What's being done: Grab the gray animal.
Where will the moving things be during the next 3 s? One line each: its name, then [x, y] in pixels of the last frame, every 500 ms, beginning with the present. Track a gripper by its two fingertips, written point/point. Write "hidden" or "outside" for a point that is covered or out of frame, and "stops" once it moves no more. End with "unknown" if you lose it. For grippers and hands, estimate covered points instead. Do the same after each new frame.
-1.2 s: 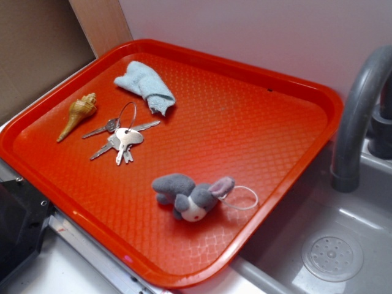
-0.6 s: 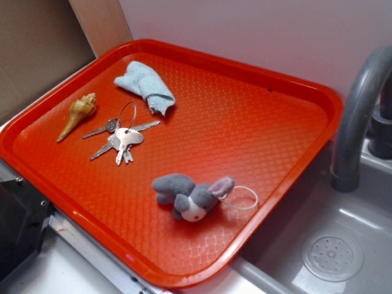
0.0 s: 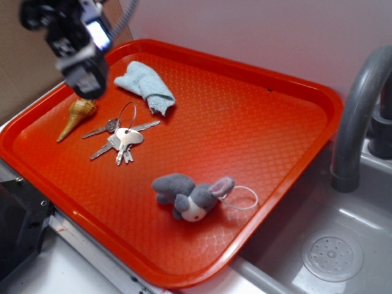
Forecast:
gray plush bunny: [190, 196] [190, 196] [190, 196] [187, 198] [184, 198] [152, 115] [134, 64]
robot's right gripper: [117, 48]/[114, 78] [170, 105]/[163, 148] [197, 155]/[191, 200] [207, 181]/[196, 228] [199, 192]/[194, 227] [170, 129]/[177, 156] [113, 27]/[134, 41]

